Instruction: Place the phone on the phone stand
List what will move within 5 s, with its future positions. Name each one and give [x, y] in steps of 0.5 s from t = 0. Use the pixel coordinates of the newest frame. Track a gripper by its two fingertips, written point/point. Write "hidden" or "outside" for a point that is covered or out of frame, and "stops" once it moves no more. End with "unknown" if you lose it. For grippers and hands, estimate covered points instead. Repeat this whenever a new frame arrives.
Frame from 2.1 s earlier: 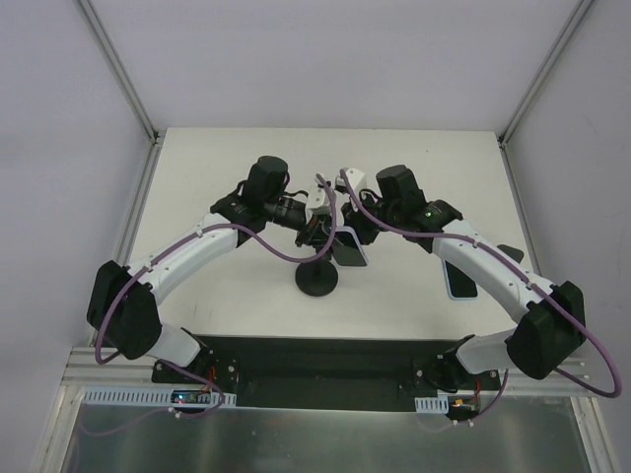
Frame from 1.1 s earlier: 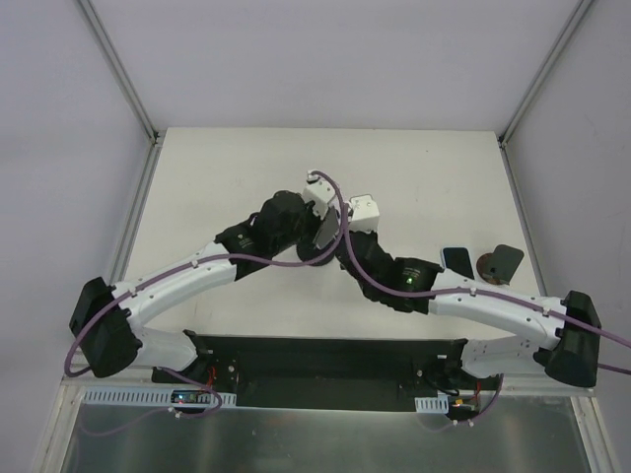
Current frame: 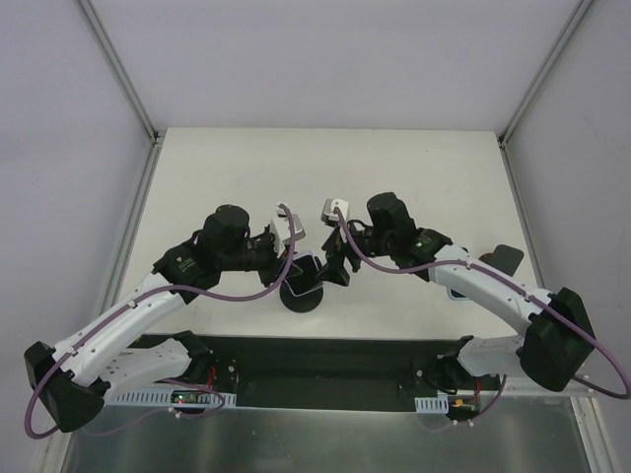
phone in lavender case: [304, 273] [304, 275] [303, 277] [302, 274] [306, 273] [302, 275] [292, 276] [284, 273] [281, 275] hidden hidden
black clamp phone stand: [302, 289] [304, 289] [304, 289] [305, 285] [305, 284] [299, 286] [292, 287] [290, 288] [289, 289] hidden hidden
robot's left gripper: [303, 265]/[304, 268] [304, 269]/[305, 271] [300, 267]/[301, 270] [302, 264]/[303, 269] [306, 265]/[307, 267] [304, 265]/[305, 267] [294, 270]/[295, 273] [286, 232]/[298, 266] [209, 197]/[248, 214] [162, 202]/[207, 198] [159, 203]/[203, 197]
robot's right gripper: [315, 276]/[322, 249] [308, 279]/[309, 267] [304, 279]/[309, 270] [302, 277]/[315, 264] [331, 279]/[346, 252] [308, 287]/[317, 269] [286, 290]/[292, 283] [283, 293]/[293, 280] [286, 288]/[317, 270] [260, 261]/[304, 261] [263, 255]/[305, 258]

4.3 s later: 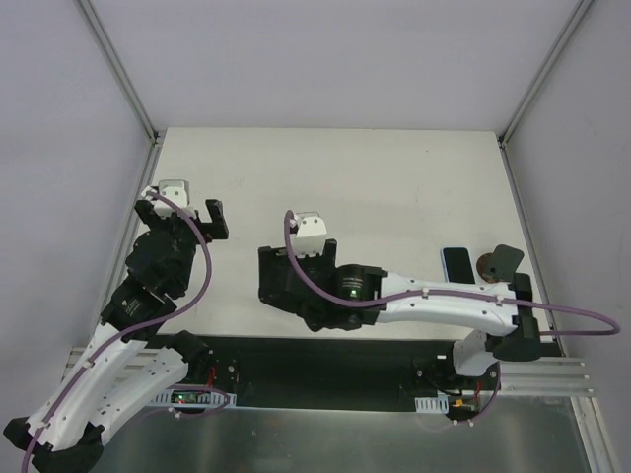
phone in lavender case: hidden hidden hidden hidden hidden hidden [465, 148] [477, 128] stops
black clamp phone stand: hidden hidden hidden hidden hidden [429, 204] [457, 170] [468, 150] stops
robot's left gripper: [175, 199]/[219, 200] [159, 203]/[204, 197] [159, 203]/[203, 197] [159, 203]/[204, 197] [165, 202]/[209, 198] [180, 201]/[224, 200] [202, 202]/[243, 206] [213, 204]/[253, 210] [215, 203]/[254, 211] [210, 201]/[251, 210] [227, 205]/[265, 219]
robot's right gripper: [266, 270]/[308, 264] [263, 259]/[305, 261] [266, 254]/[306, 256] [269, 252]/[303, 253] [330, 220]/[362, 217] [426, 161]/[457, 159] [461, 122]/[489, 121] [469, 102]/[496, 100] [473, 97]/[507, 96] [481, 98]/[519, 108] [476, 225]/[510, 245]

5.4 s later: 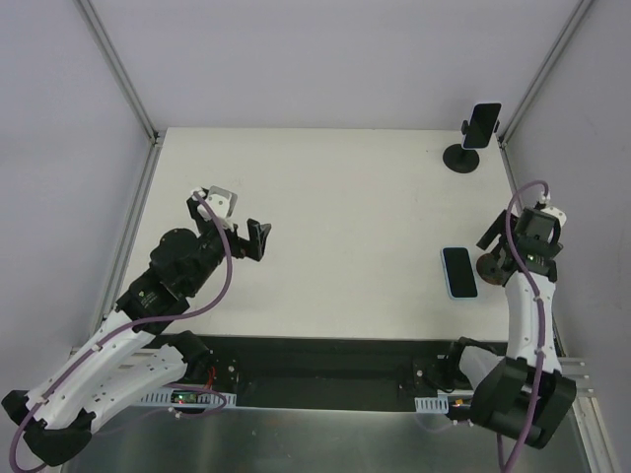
phone in lavender case: [481, 125] [481, 125] [481, 125] [481, 125] [481, 125] [482, 125] [489, 123] [496, 120] stops
phone stand with brown round base: [500, 265] [500, 265] [498, 263] [498, 255] [501, 239] [455, 172] [433, 156] [433, 158] [425, 156] stops
robot's left gripper: [232, 207]/[270, 222] [245, 212]/[281, 234] [251, 217]/[287, 242] [249, 216]/[285, 239] [254, 217]/[289, 240] [245, 212]/[282, 230] [245, 212]/[280, 230] [248, 214]/[282, 232] [248, 214]/[282, 231] [248, 214]/[282, 231] [244, 211]/[279, 227]
robot's right gripper: [490, 242]/[523, 263] [491, 250]/[525, 267] [489, 247]/[519, 259] [489, 249]/[514, 259] [493, 227]/[519, 235] [435, 159]/[459, 159] [432, 142]/[455, 142] [424, 150]/[444, 150] [419, 149]/[440, 148] [414, 149]/[442, 146] [428, 111]/[461, 109]

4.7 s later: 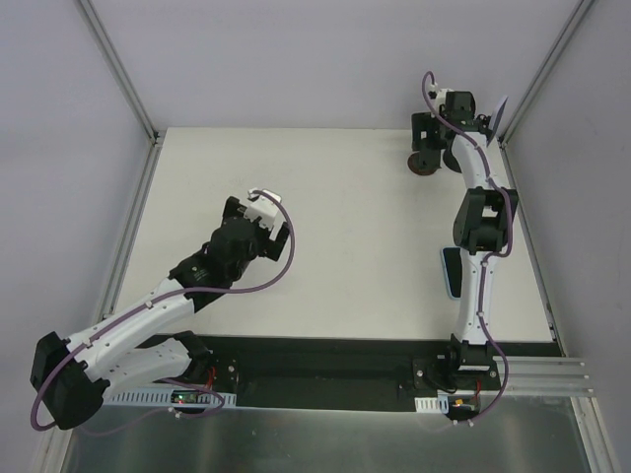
phone in lavender case: [496, 120] [495, 122] [494, 125] [494, 126] [492, 125] [489, 125] [488, 124] [488, 124] [484, 125] stops
robot's right gripper: [414, 146]/[442, 142] [466, 105]/[484, 107] [502, 145]/[502, 145] [498, 139]/[498, 139] [484, 135]/[484, 135] [472, 139]/[474, 140] [429, 157]/[454, 153] [432, 167]/[444, 165] [465, 143]/[481, 143] [464, 139]/[472, 139] [465, 131]/[473, 131]

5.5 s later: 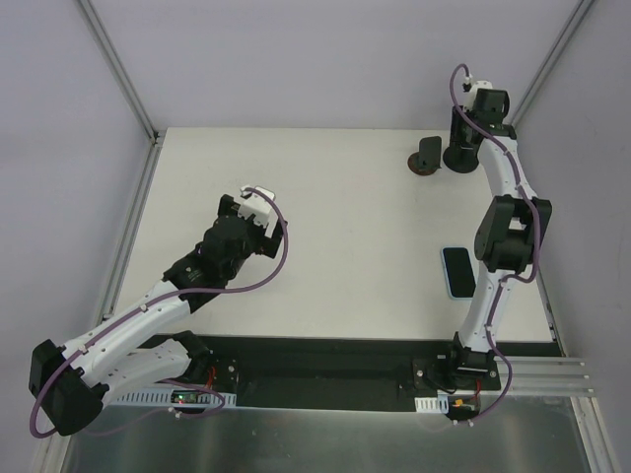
robot's left gripper: [242, 210]/[277, 226] [242, 210]/[277, 225] [243, 210]/[278, 226] [244, 211]/[278, 226] [244, 211]/[278, 226] [244, 212]/[279, 228] [263, 222]/[296, 246] stops
robot's right gripper: [454, 138]/[467, 138] [441, 171]/[442, 171] [425, 176]/[427, 175] [424, 174]/[427, 173] [417, 171]/[425, 167] [430, 195]/[461, 184] [435, 267]/[468, 261] [438, 271]/[470, 268] [443, 269]/[475, 268] [446, 266]/[471, 266] [452, 254]/[454, 254]

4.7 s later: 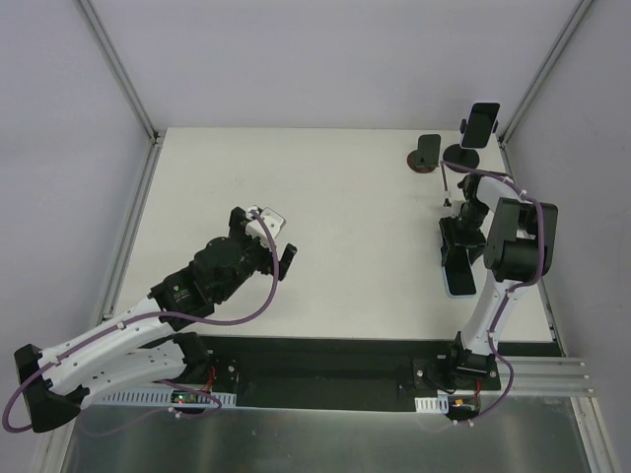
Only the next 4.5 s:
phone in light blue case: [457, 271] [442, 272] [439, 272] [439, 272] [439, 272] [439, 272] [439, 272] [438, 271] [426, 262] [423, 260]
robot's right gripper: [450, 264]/[467, 264] [441, 253]/[465, 250] [418, 255]/[444, 245] [415, 262]/[439, 249] [427, 258]/[453, 244] [457, 260]/[475, 269] [473, 286]/[474, 286] [469, 287]/[470, 288] [432, 205]/[444, 209] [415, 232]/[438, 258]

